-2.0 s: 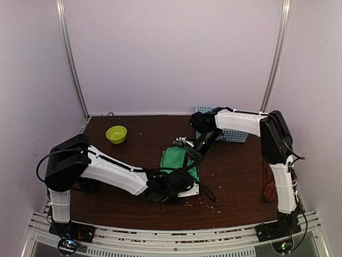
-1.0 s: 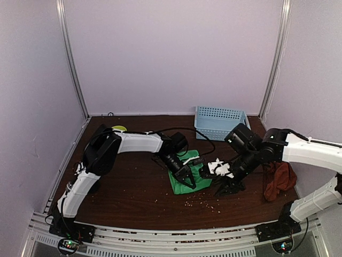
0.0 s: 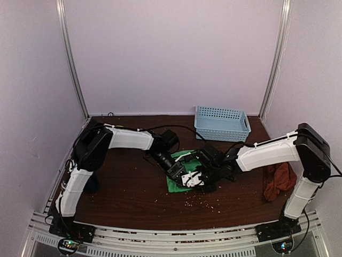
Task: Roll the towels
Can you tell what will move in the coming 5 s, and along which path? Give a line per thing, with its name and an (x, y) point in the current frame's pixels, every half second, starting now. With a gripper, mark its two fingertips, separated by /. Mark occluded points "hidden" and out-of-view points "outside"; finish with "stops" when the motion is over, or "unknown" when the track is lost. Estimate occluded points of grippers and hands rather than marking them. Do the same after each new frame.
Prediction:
green towel: (185, 172) (185, 189) (186, 187) (187, 185) (186, 182) (186, 178) (187, 179) (188, 180) (187, 183) (185, 188) (184, 193)
robot's left gripper: (186, 184)/(188, 184) (148, 144)/(155, 153) (176, 177)/(180, 201) (185, 194)/(185, 206) (186, 198)/(187, 203) (187, 186)/(188, 188) (188, 189)/(189, 189) (188, 189)/(189, 189) (186, 188)/(188, 188) (147, 152)/(156, 158) (160, 148)/(169, 171)
robot's right gripper: (194, 188)/(193, 186) (195, 205)/(195, 203) (195, 201)/(195, 201) (195, 201)/(195, 201) (197, 179)/(197, 178) (223, 148)/(221, 143) (218, 186)/(216, 175) (199, 191)/(197, 178) (193, 189)/(193, 185) (193, 199)/(192, 197) (190, 198)/(190, 197)

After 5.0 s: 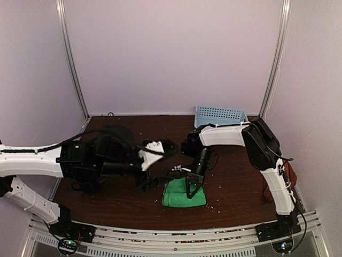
green towel: (184, 193) (187, 192) (189, 192) (192, 191) (194, 185) (194, 185) (193, 186) (190, 185) (187, 181) (188, 181) (191, 182)
robot's left gripper: (164, 154)/(172, 178) (176, 194)/(175, 213) (181, 194)/(181, 203) (188, 192)/(189, 198) (192, 189)/(193, 191) (192, 190)/(193, 191) (191, 191)/(193, 191) (166, 178)/(173, 181) (146, 149)/(156, 163) (176, 174)/(179, 192) (182, 181)/(183, 198)
robot's right gripper: (190, 198)/(190, 197) (190, 198)/(190, 198) (190, 198)/(190, 197) (198, 145)/(199, 142) (220, 148)/(218, 140) (211, 196)/(209, 184) (202, 194)/(200, 180) (197, 189)/(196, 182) (193, 182)/(193, 178) (193, 183)/(193, 180) (196, 189)/(196, 187)

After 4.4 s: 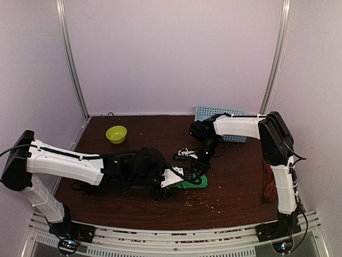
green towel: (187, 181) (190, 182) (194, 183) (197, 185) (196, 183) (195, 183) (193, 183) (187, 182) (185, 183) (184, 187) (189, 183)
robot's left gripper: (174, 173)/(177, 192) (182, 181)/(183, 197) (185, 184)/(186, 196) (188, 184)/(190, 193) (188, 183)/(190, 190) (188, 184)/(190, 190) (188, 184)/(190, 189) (186, 185)/(187, 186) (184, 188)/(186, 186) (166, 163)/(172, 165) (152, 166)/(158, 173)
robot's right gripper: (193, 182)/(193, 179) (196, 189)/(195, 187) (199, 183)/(199, 179) (224, 148)/(226, 132) (221, 184)/(218, 172) (204, 193)/(201, 180) (200, 193)/(198, 178) (195, 193)/(192, 176) (189, 186)/(188, 180) (190, 189)/(189, 183) (193, 187)/(191, 182)

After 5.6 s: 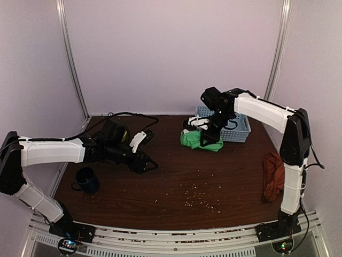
green towel: (201, 141) (218, 107) (231, 113) (238, 123) (240, 127) (240, 127) (240, 125) (235, 124) stops
robot's left gripper: (150, 159)/(157, 167) (151, 159)/(158, 166) (152, 162)/(159, 169) (153, 167)/(160, 173) (154, 168)/(161, 175) (155, 167)/(162, 174) (156, 167)/(162, 174) (156, 167)/(162, 174) (157, 167)/(163, 174) (157, 168)/(164, 174) (161, 155)/(169, 162)
robot's right gripper: (203, 145)/(203, 140) (217, 110)/(221, 107) (230, 115)/(234, 115) (237, 120)/(241, 122) (237, 125)/(242, 127) (237, 124)/(243, 126) (237, 120)/(246, 123) (235, 122)/(245, 125) (233, 112)/(243, 116) (215, 107)/(225, 110) (221, 116)/(234, 116)

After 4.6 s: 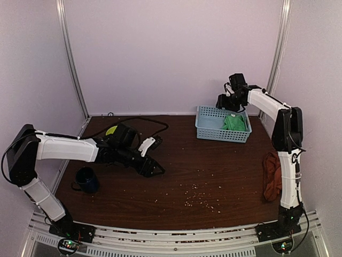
green towel: (235, 124) (235, 125) (224, 129) (206, 135) (187, 140) (176, 166) (181, 192) (183, 192) (183, 192) (182, 190) (182, 185)
robot's left gripper: (157, 166)/(164, 172) (161, 156)/(169, 162) (161, 158)/(168, 164) (157, 155)/(165, 162) (131, 134)/(143, 140) (120, 143)/(132, 149) (132, 150)/(141, 157) (148, 171)/(154, 183) (157, 181)/(162, 193) (154, 176)/(160, 189) (166, 192)/(170, 207)
robot's right gripper: (217, 106)/(227, 108) (220, 120)/(233, 120) (227, 128)/(231, 128) (231, 89)/(232, 90) (189, 118)/(190, 116) (180, 162)/(180, 160) (190, 193)/(188, 179) (210, 201)/(206, 179) (206, 197)/(205, 187) (189, 162)/(191, 159) (196, 152)/(205, 141)

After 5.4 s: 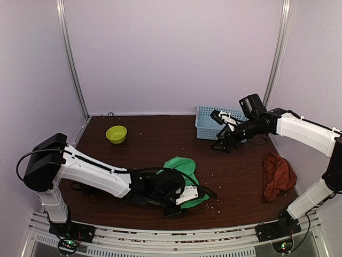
green towel: (182, 183) (184, 175) (183, 176) (179, 176) (176, 169) (172, 143) (176, 155) (181, 183) (180, 189) (183, 194) (182, 194)
robot's left gripper: (185, 198)/(188, 212) (178, 190)/(179, 193) (178, 174)/(178, 177) (173, 171)/(174, 173) (172, 168)/(173, 169) (163, 116)/(163, 117) (167, 161)/(167, 162) (173, 195)/(173, 196) (172, 213)/(172, 214) (160, 199)/(165, 207) (186, 212)/(185, 226)
robot's right gripper: (212, 148)/(218, 137) (219, 158)/(220, 147) (206, 177)/(204, 161) (194, 186)/(192, 170) (188, 175)/(188, 171) (180, 115)/(180, 114) (187, 157)/(187, 156) (196, 192)/(196, 191) (196, 213)/(196, 212) (201, 215)/(201, 215) (203, 215)/(203, 215)

